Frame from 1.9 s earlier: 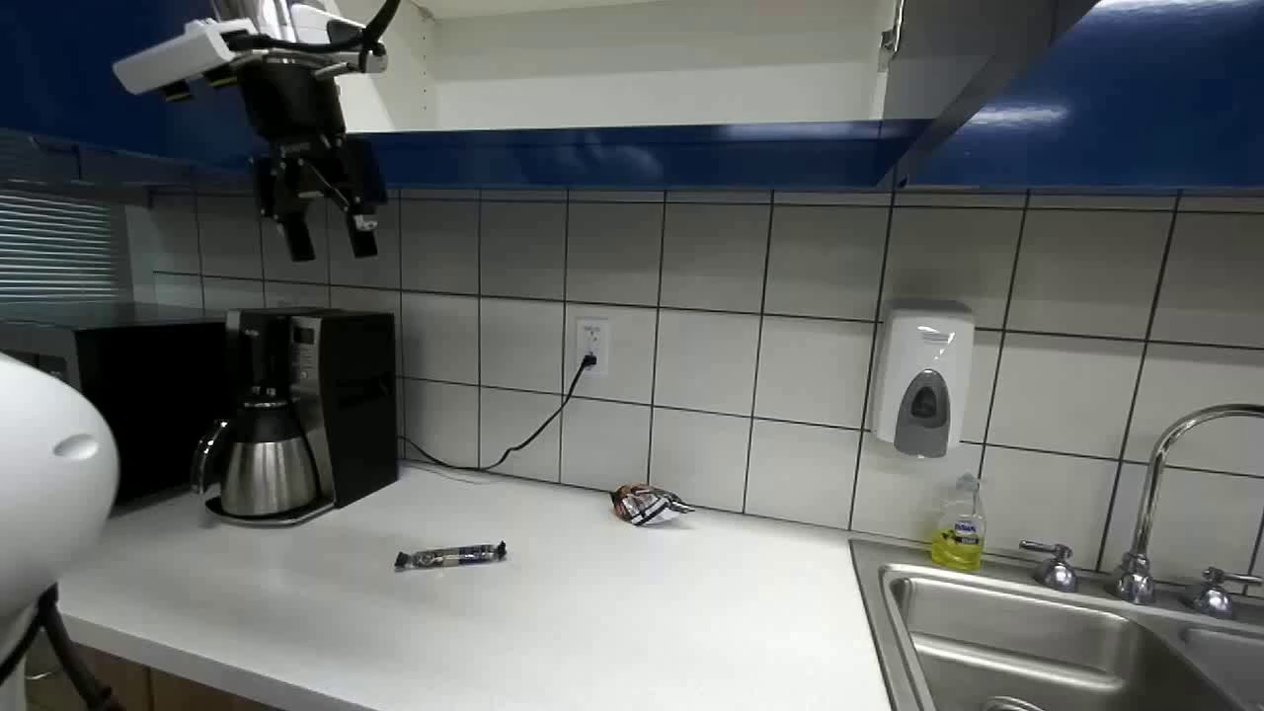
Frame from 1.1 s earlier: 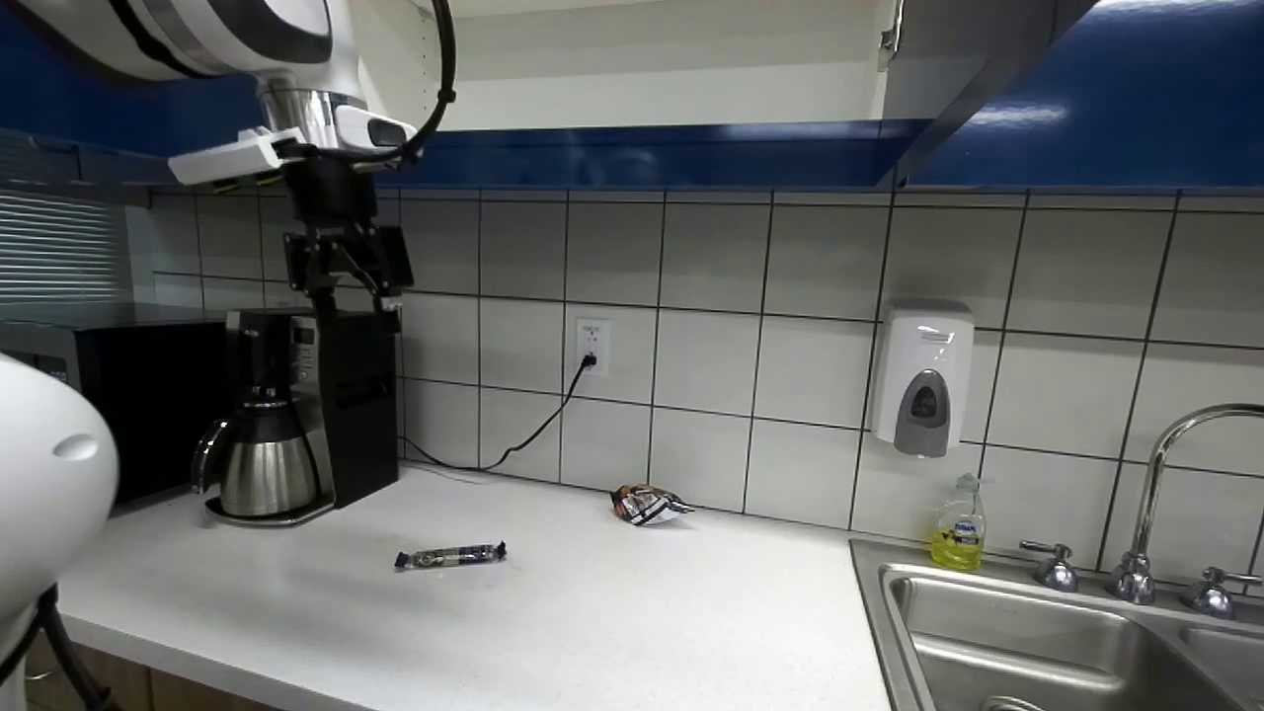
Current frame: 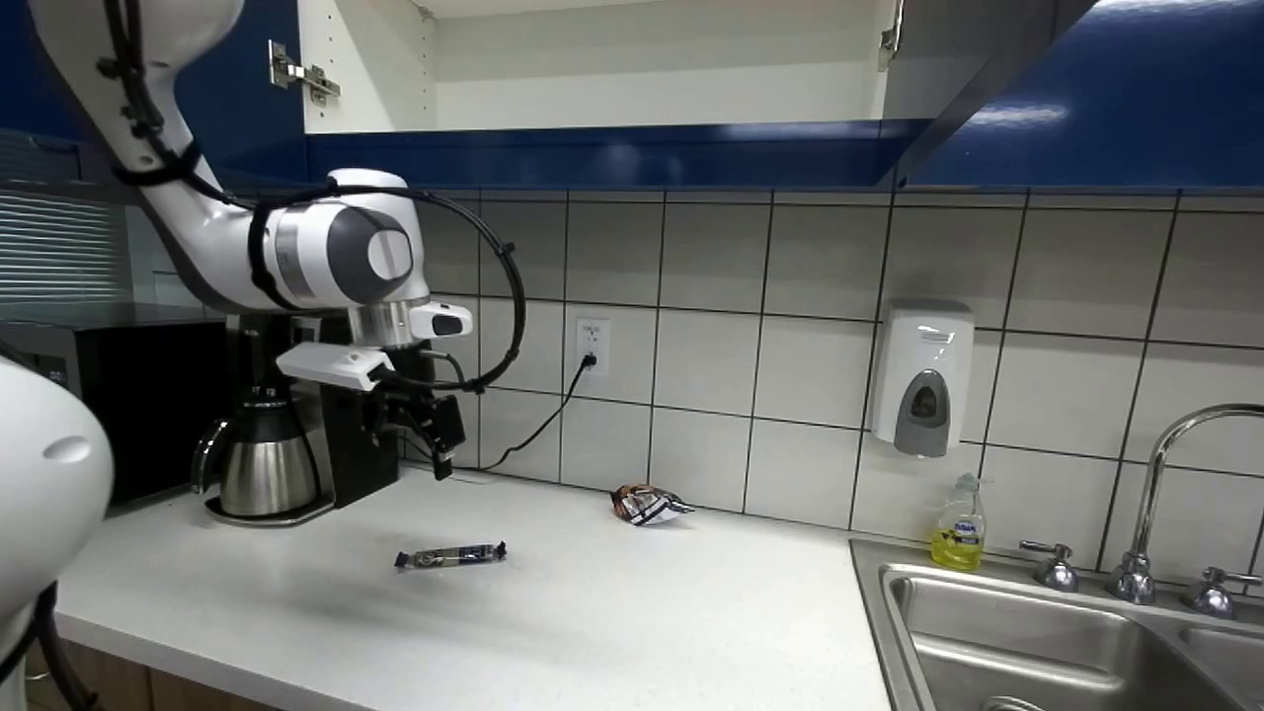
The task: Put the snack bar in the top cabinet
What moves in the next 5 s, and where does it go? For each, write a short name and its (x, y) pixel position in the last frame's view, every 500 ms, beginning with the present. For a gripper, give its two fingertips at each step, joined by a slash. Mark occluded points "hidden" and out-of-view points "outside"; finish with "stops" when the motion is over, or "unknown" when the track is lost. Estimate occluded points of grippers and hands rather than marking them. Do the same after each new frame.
gripper: (444, 474)/(392, 464) (467, 499)/(419, 490) (480, 521)/(434, 513) (477, 533)/(433, 527) (479, 533)/(434, 527) (476, 532)/(441, 520) (474, 542)/(456, 523) (471, 552)/(460, 530) (474, 555)/(463, 533) (471, 562)/(462, 540) (471, 563)/(466, 549)

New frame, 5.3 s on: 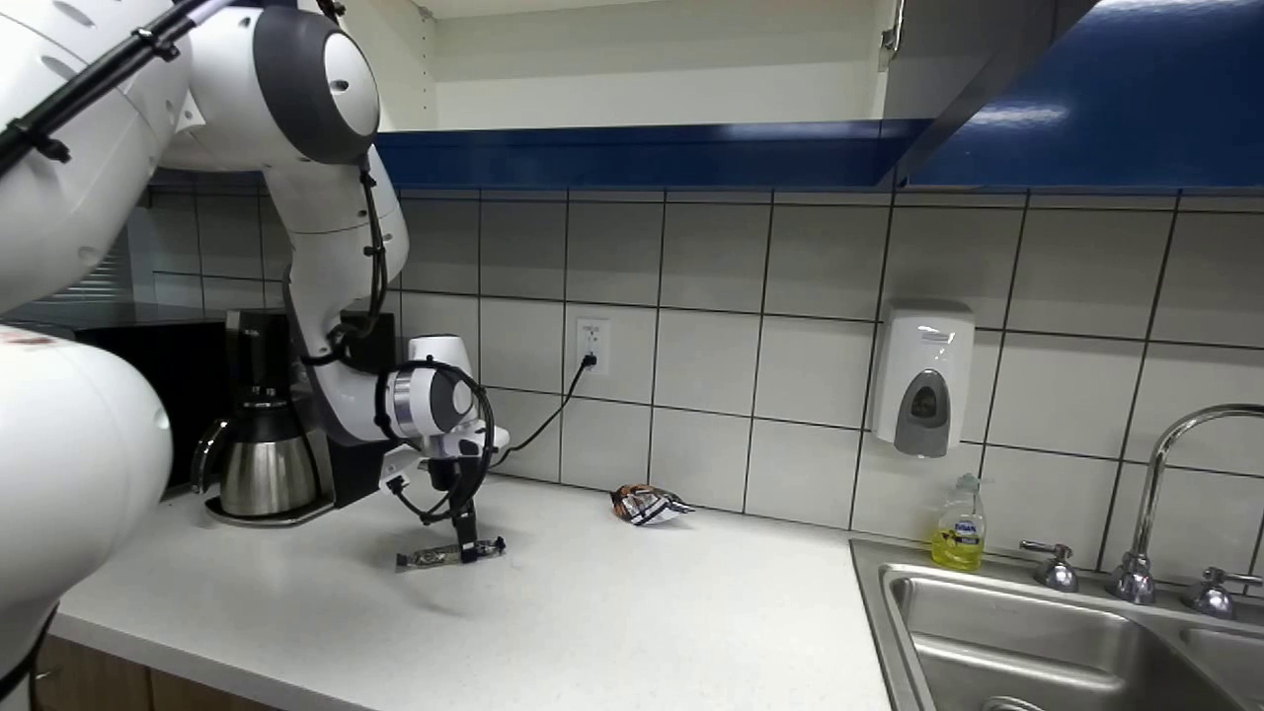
dark wrapped snack bar: (450, 553) (452, 551) (457, 527) (451, 507) (434, 498) (413, 492) (391, 486) (377, 447) (381, 356) (395, 246) (393, 174)
gripper: (471, 560)/(467, 551) (472, 559)/(468, 551) (480, 533)/(476, 525) (475, 510)/(469, 504) (460, 501)/(447, 498) (441, 494)/(423, 493) (420, 482)/(398, 481) (406, 445)/(383, 445) (408, 352)/(386, 353) (420, 240)/(399, 242) (416, 166)/(397, 169)

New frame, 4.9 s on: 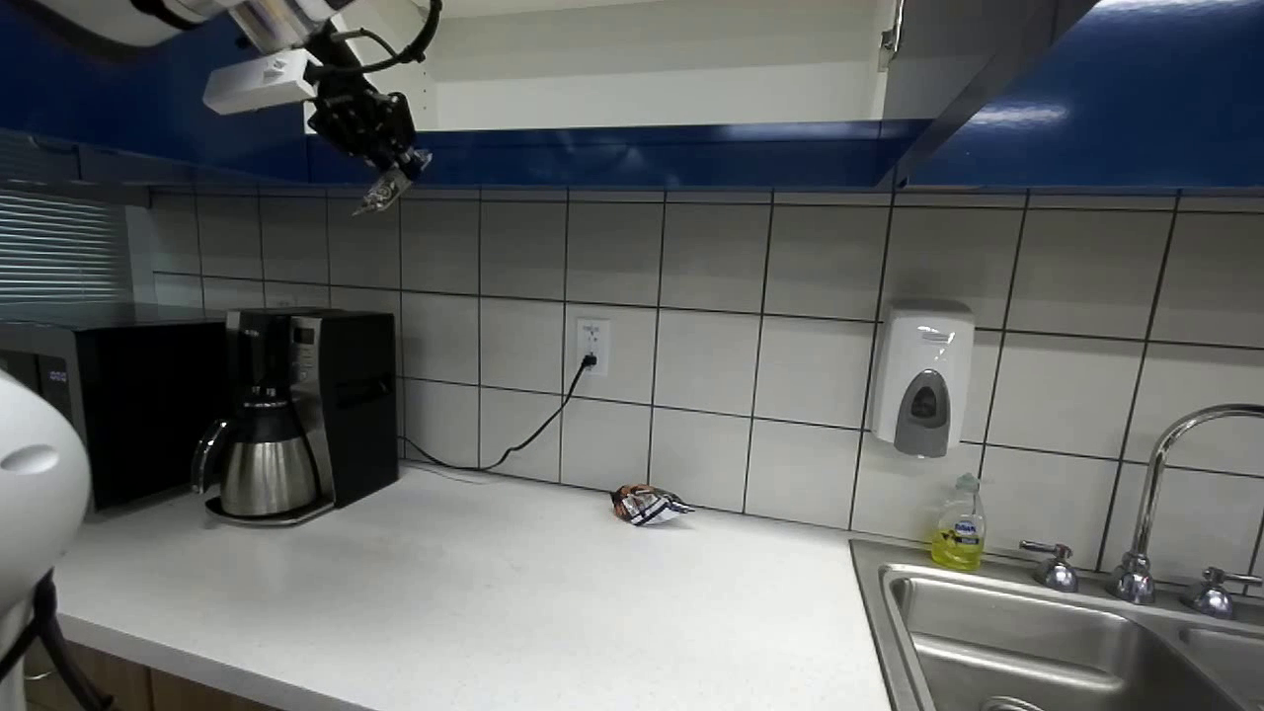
dark wrapped snack bar: (393, 182) (393, 122) (413, 106) (434, 93) (459, 70) (488, 87) (500, 108) (496, 114) (489, 118) stops
gripper: (417, 174)/(397, 177) (417, 113)/(398, 117) (426, 74)/(408, 79) (460, 86)/(444, 91) (491, 66)/(477, 73) (518, 85)/(504, 92) (527, 109)/(514, 115) (537, 99)/(507, 113) (531, 94)/(496, 109) (506, 98)/(470, 112) (481, 76)/(443, 87)

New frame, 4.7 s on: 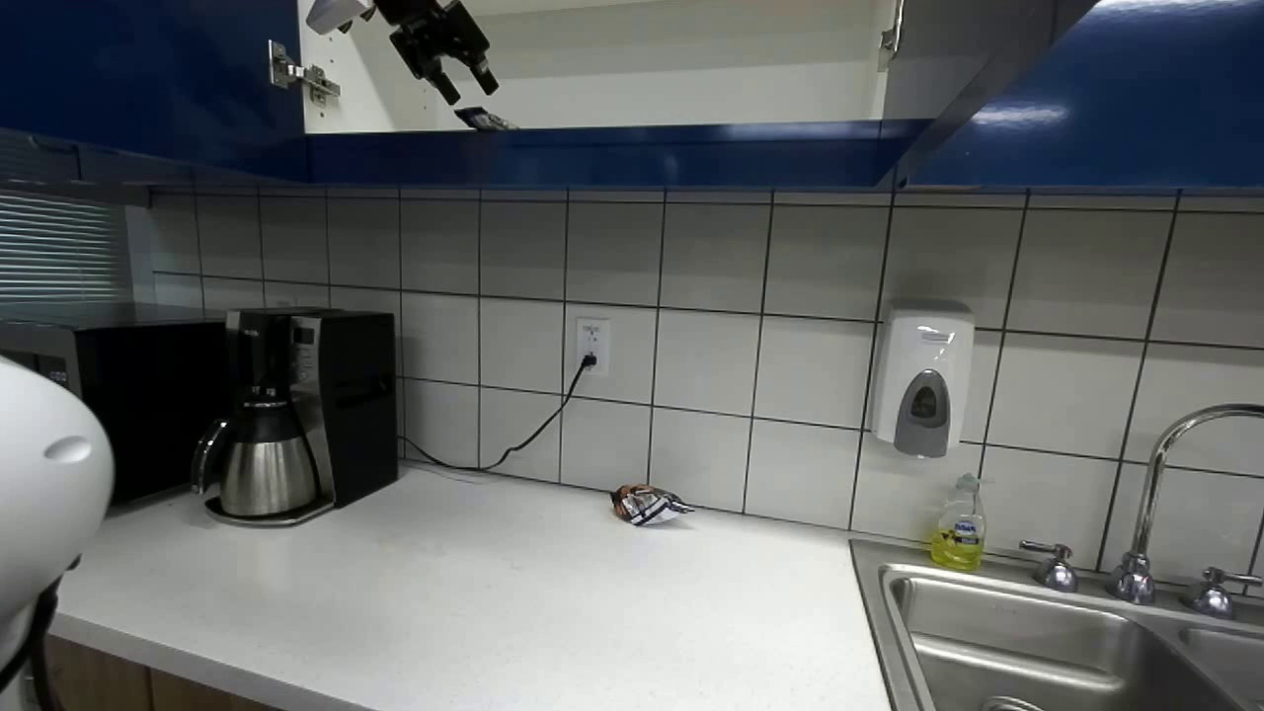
gripper: (495, 90)/(458, 102) (469, 66)/(429, 78) (452, 90)/(411, 102) (453, 191)/(413, 196) (456, 301)/(414, 298) (462, 382)/(407, 384) (464, 416)/(401, 420) (485, 424)/(423, 423) (517, 431)/(459, 426) (507, 453)/(443, 455) (507, 463)/(444, 468)

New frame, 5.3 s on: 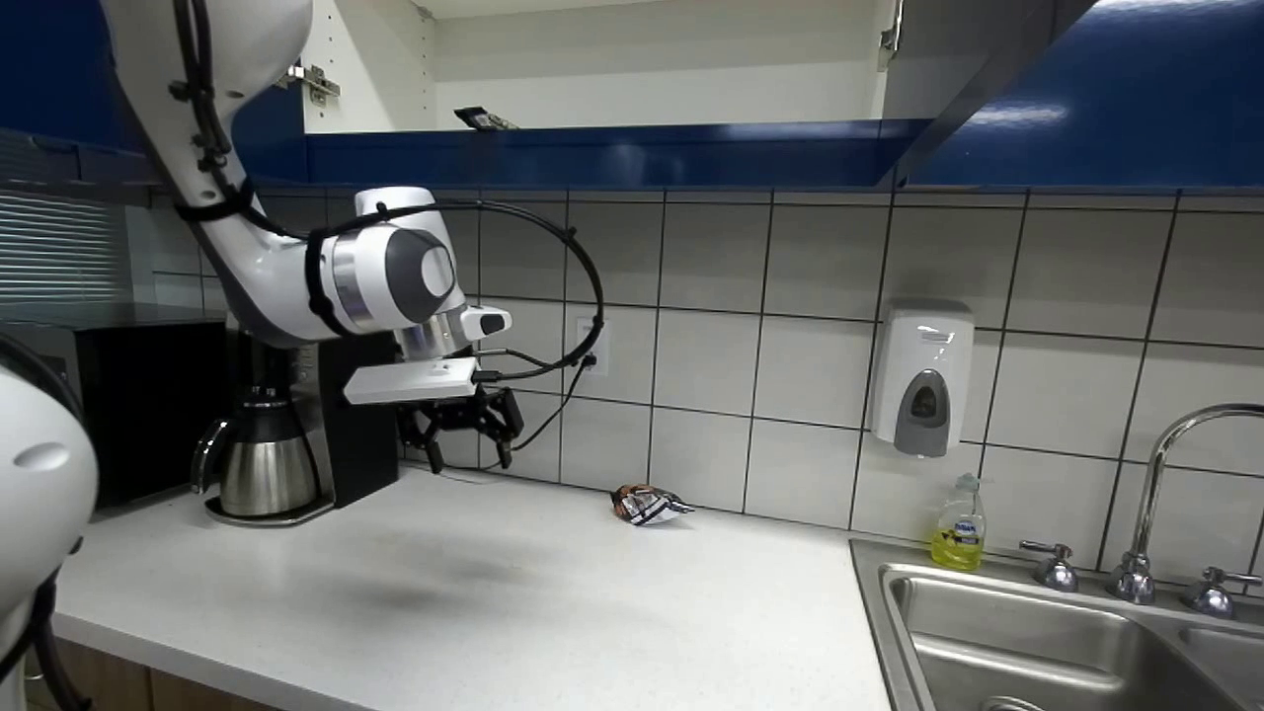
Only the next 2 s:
gripper: (505, 464)/(441, 471) (504, 463)/(441, 471) (504, 463)/(441, 471) (495, 472)/(431, 477) (466, 480)/(398, 483)

